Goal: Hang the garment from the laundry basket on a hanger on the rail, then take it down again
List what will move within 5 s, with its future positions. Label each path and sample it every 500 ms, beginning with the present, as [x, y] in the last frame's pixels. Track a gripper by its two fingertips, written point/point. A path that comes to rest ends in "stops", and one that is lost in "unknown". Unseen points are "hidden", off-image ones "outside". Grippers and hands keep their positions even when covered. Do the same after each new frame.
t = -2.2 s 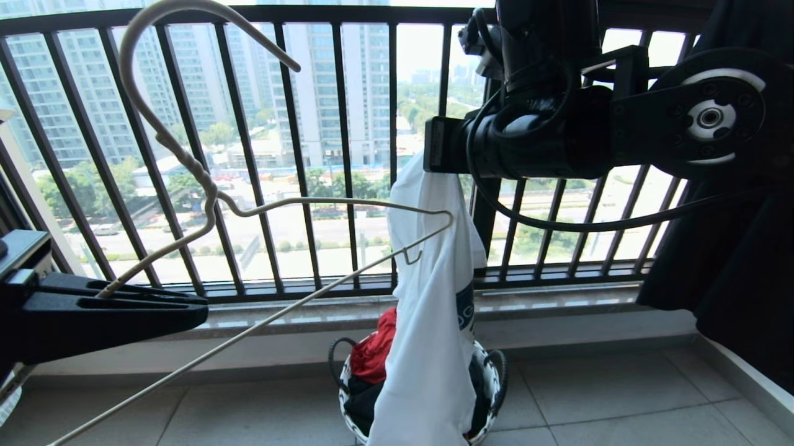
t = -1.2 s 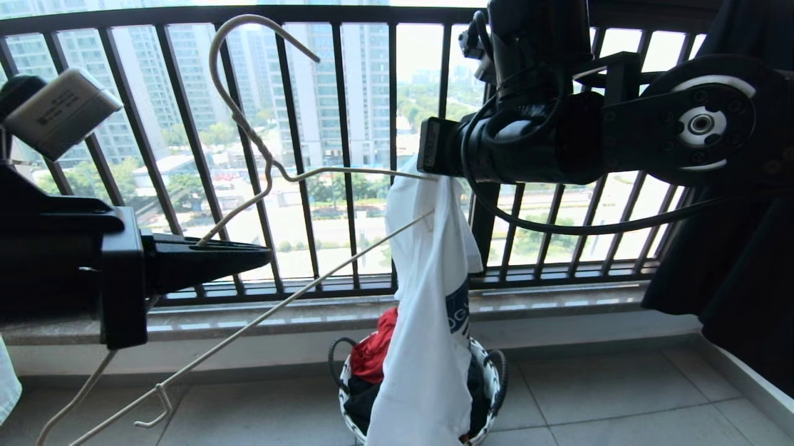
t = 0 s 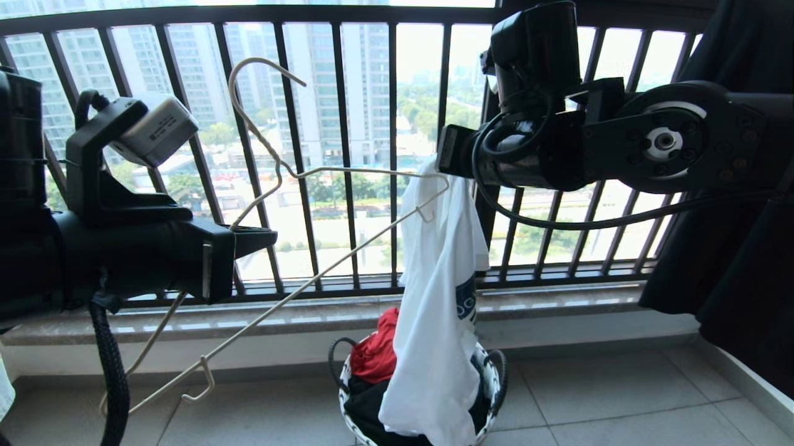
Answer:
beige wire hanger: [275, 238] [275, 217] [297, 230] [320, 239] [336, 225] [349, 208] [356, 198] [353, 198] [352, 192] stops
white T-shirt with navy logo: [434, 302] [425, 293] [407, 302] [393, 309] [398, 300] [405, 291] [406, 285] [396, 285] stops
robot's left gripper: [267, 230]/[271, 231] [264, 206]/[269, 208] [282, 220]/[287, 221] [318, 232]/[322, 234] [333, 206]/[337, 207] [347, 185]/[352, 185] [350, 192]/[354, 193] [354, 196]/[359, 197] [350, 188]/[354, 189] stops
robot's right gripper: [449, 159]/[451, 160] [413, 171]/[415, 171] [372, 178]/[374, 178] [350, 177]/[353, 177] [350, 183]/[353, 182] [352, 170]/[354, 170] [347, 167]/[350, 167] [350, 153]/[353, 153] [357, 159]/[360, 158] [360, 163]/[363, 162] [364, 162]/[367, 161]

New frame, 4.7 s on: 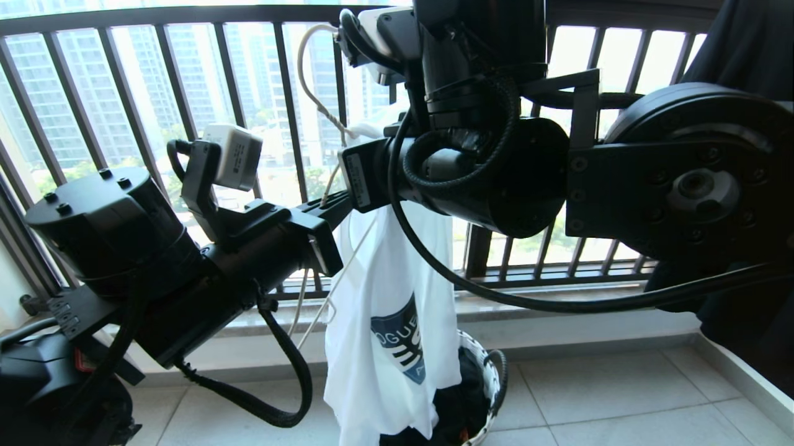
beige wire hanger: [351, 192] [351, 192] [351, 191] [349, 186] [348, 189] [345, 192] [342, 196] [342, 205] [351, 240] [360, 274] [358, 290]
white T-shirt with navy logo: [396, 282] [401, 280] [400, 279] [389, 275] [391, 275] [391, 277] [392, 279] [395, 285] [410, 311] [425, 336] [429, 353]
robot's left gripper: [348, 190]/[353, 191] [349, 192]/[353, 193] [350, 191]/[354, 191] [342, 183]/[346, 184] [341, 184]/[346, 185] [339, 180]/[343, 181] [338, 181]/[341, 182] [328, 201]/[330, 201] [334, 232]/[336, 233] [343, 288]/[344, 291] [328, 308]/[328, 311]
robot's right gripper: [364, 158]/[367, 157] [359, 166]/[368, 163] [336, 169]/[391, 153] [338, 175]/[411, 153] [350, 169]/[433, 146] [414, 168]/[469, 153] [521, 109]/[523, 109] [549, 90]/[550, 90] [506, 111]/[506, 110] [479, 153]/[480, 152] [443, 232]/[452, 187]

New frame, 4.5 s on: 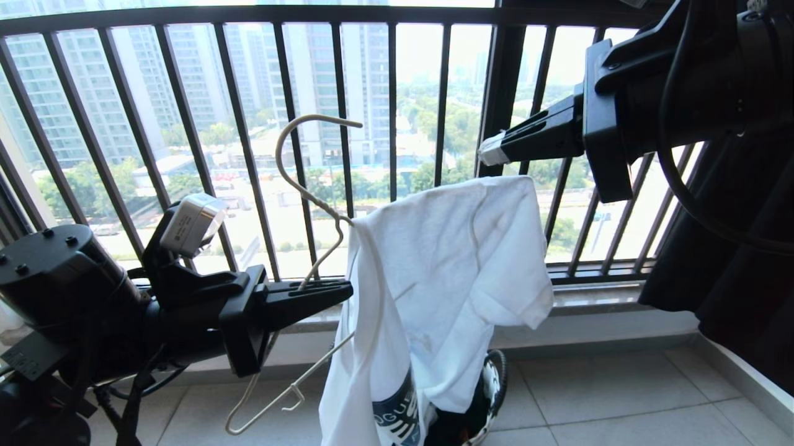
beige wire hanger: [360, 273] [358, 289] [357, 305] [356, 320] [353, 318] [350, 304] [349, 292] [374, 301] [415, 323] [416, 325] [423, 320]
white T-shirt with navy logo: [424, 334] [429, 352] [434, 370] [441, 385] [442, 385] [448, 384] [455, 384] [467, 385] [484, 391] [485, 390] [489, 385]
robot's left gripper: [344, 283]/[345, 286] [328, 308]/[328, 312] [327, 322]/[326, 326] [321, 343]/[320, 348] [319, 343]/[318, 348] [309, 317]/[307, 321] [307, 283]/[306, 287] [308, 277]/[307, 284] [310, 265]/[304, 303] [309, 259]/[300, 311] [311, 263]/[302, 312]
robot's right gripper: [481, 150]/[482, 149] [445, 226]/[454, 183] [433, 283]/[440, 218] [433, 314]/[437, 240] [433, 331]/[435, 252] [429, 307]/[430, 263] [426, 295]/[426, 281] [425, 294]/[426, 280] [426, 289]/[427, 285] [428, 287]/[428, 284] [431, 280]/[431, 276]

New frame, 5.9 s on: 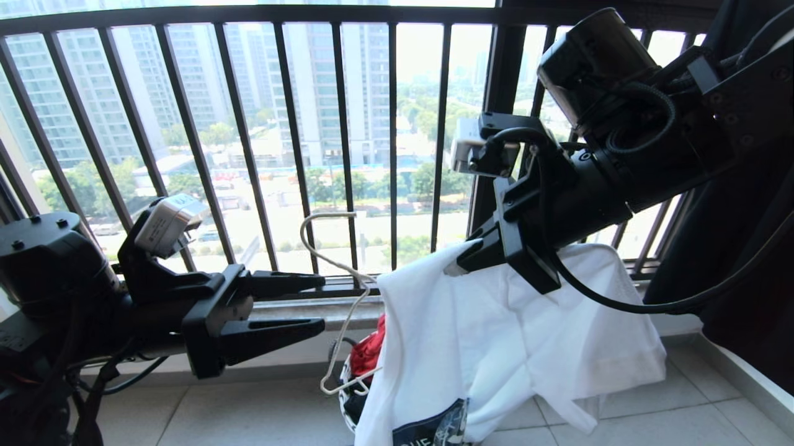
beige wire hanger: [432, 307] [434, 303] [435, 301] [425, 307] [415, 313] [410, 316] [397, 327] [395, 332] [379, 323] [360, 311] [350, 306]
white T-shirt with navy logo: [493, 375] [495, 372] [497, 370] [491, 374] [483, 380] [481, 382] [473, 379] [473, 387] [455, 392] [432, 395] [426, 395]
robot's left gripper: [318, 277]/[315, 322] [319, 295]/[319, 297] [323, 279]/[327, 296] [320, 268]/[326, 301] [322, 272]/[322, 315] [325, 276]/[326, 319] [339, 307]/[339, 317] [347, 319]/[347, 322] [342, 303]/[343, 305] [335, 290]/[336, 292] [331, 285]/[331, 287]
robot's right gripper: [442, 267]/[442, 263] [448, 261]/[449, 258] [449, 260]/[449, 256] [437, 268]/[437, 265] [424, 273]/[424, 269] [418, 277]/[418, 273] [414, 273]/[415, 269] [415, 271]/[415, 268] [411, 272]/[412, 268] [405, 292]/[408, 246] [405, 298]/[412, 228]

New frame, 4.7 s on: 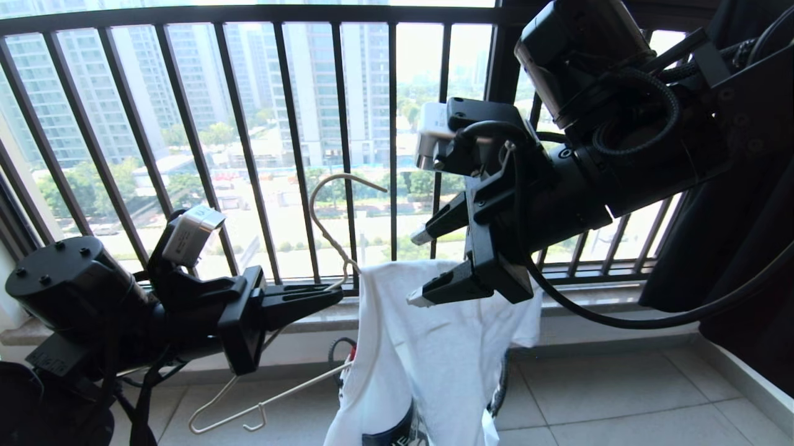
beige wire hanger: [354, 307] [348, 305] [343, 302] [337, 300] [334, 301] [329, 301] [323, 300] [321, 299] [320, 292] [320, 284] [325, 275]
white T-shirt with navy logo: [424, 396] [427, 394] [429, 392] [432, 390] [430, 392] [426, 393] [422, 393] [422, 394] [424, 391] [426, 386] [428, 380]
robot's left gripper: [334, 288]/[334, 291] [328, 282]/[328, 284] [320, 278]/[320, 281] [317, 279]/[317, 282] [313, 280]/[313, 283] [303, 280]/[302, 284] [299, 277]/[299, 280] [297, 276]/[297, 279] [293, 272]/[293, 276] [292, 254]/[292, 257] [290, 242]/[290, 248]
robot's right gripper: [405, 297]/[410, 240] [407, 296]/[415, 224] [401, 290]/[413, 221] [410, 321]/[418, 251] [417, 342]/[421, 268] [418, 351]/[419, 276] [437, 367]/[434, 292] [432, 352]/[430, 295] [428, 325]/[427, 312] stops

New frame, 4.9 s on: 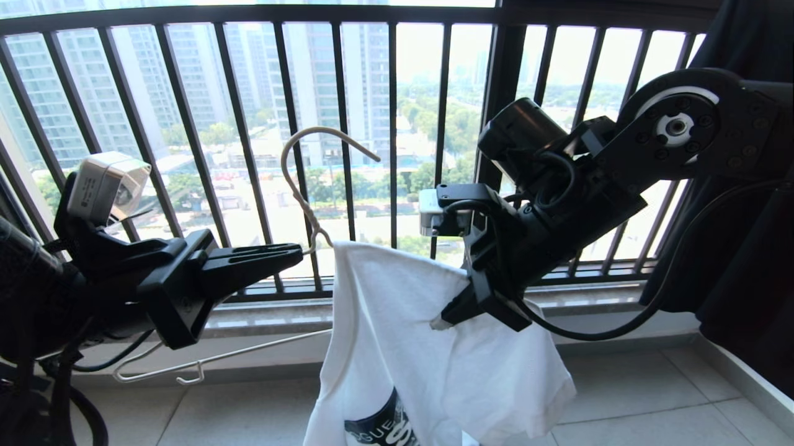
beige wire hanger: [321, 278] [346, 258] [371, 238] [386, 210] [390, 195] [394, 195] [398, 190] [399, 190] [402, 187] stops
white T-shirt with navy logo: [427, 382] [434, 368] [442, 354] [456, 333] [463, 323] [465, 323] [469, 318] [471, 318] stops
robot's left gripper: [291, 245]/[291, 248] [289, 231]/[287, 260] [283, 220]/[278, 260] [287, 226]/[286, 237] [316, 238]/[316, 237] [338, 257]/[346, 252] [338, 275]/[360, 264] [354, 295]/[387, 288] [350, 318]/[385, 331] [357, 327]/[394, 349] [377, 349]/[416, 381]
robot's right gripper: [429, 321]/[428, 308] [428, 321]/[428, 311] [435, 301]/[435, 291] [453, 280]/[453, 269] [460, 270]/[460, 260] [460, 270]/[460, 260] [465, 265]/[465, 254] [465, 266]/[465, 255] [471, 262]/[472, 252] [466, 257]/[467, 247] [464, 254]/[465, 244]

